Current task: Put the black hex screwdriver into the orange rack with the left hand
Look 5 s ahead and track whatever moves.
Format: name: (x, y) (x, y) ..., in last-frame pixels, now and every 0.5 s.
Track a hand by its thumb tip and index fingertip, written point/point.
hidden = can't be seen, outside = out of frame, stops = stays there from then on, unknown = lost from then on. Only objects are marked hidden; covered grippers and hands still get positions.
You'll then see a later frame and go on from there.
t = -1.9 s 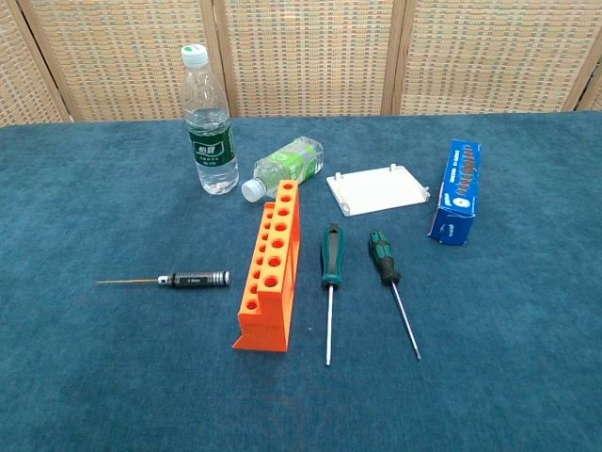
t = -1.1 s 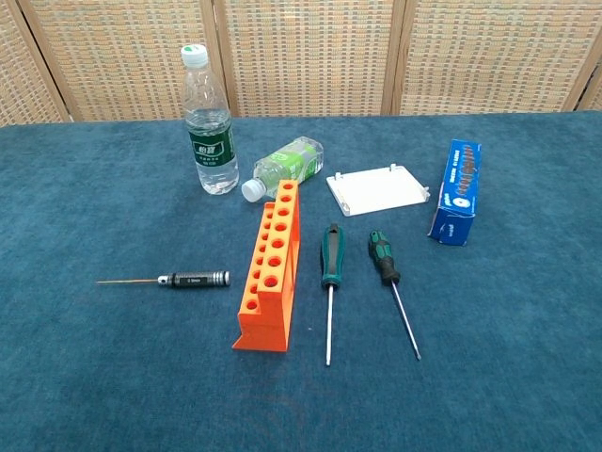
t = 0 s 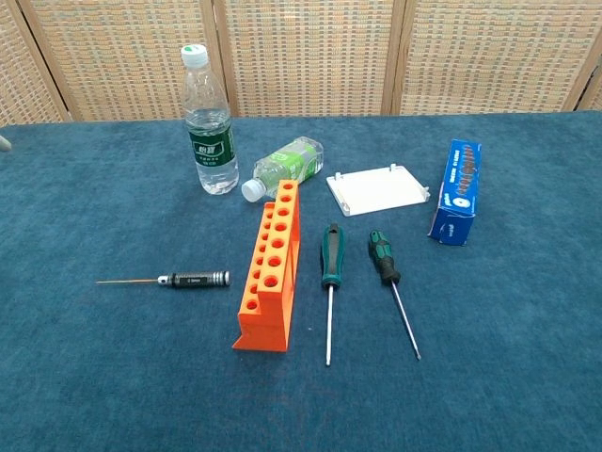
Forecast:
black hex screwdriver: (167, 280) (167, 280) (167, 280) (167, 280) (167, 280) (167, 280) (167, 279) (170, 271) (184, 225) (198, 155) (254, 113)
left robot hand: (0, 217)/(9, 148) (101, 252)/(127, 199) (162, 275)/(179, 232) (200, 281)/(212, 248) (214, 284)/(223, 255) (220, 288)/(228, 262) (223, 288)/(228, 269) (225, 278)/(228, 261) (215, 214)/(214, 194) (215, 113)/(210, 96) (263, 48)/(261, 34)

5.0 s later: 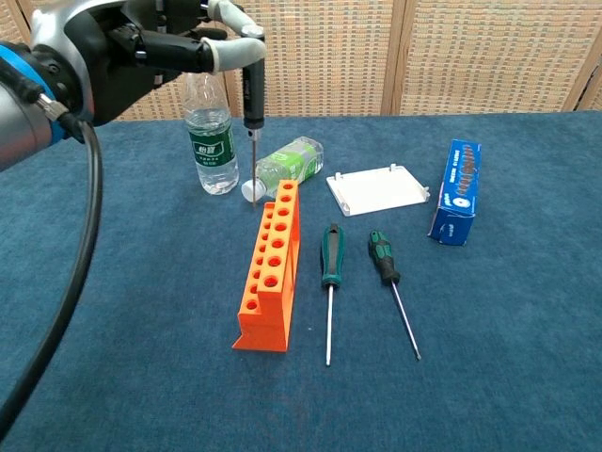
black hex screwdriver: (254, 113) (285, 126) (282, 138) (292, 145) (287, 172) (284, 198) (283, 210) (281, 215) (281, 219) stops
left robot hand: (263, 48)/(261, 34) (299, 63)/(297, 49) (301, 79)/(298, 66) (309, 89)/(303, 74) (303, 121)/(297, 107) (300, 150)/(294, 137) (299, 167)/(293, 151) (297, 173)/(290, 157) (294, 177)/(286, 162) (281, 182)/(275, 167) (289, 199)/(286, 137)

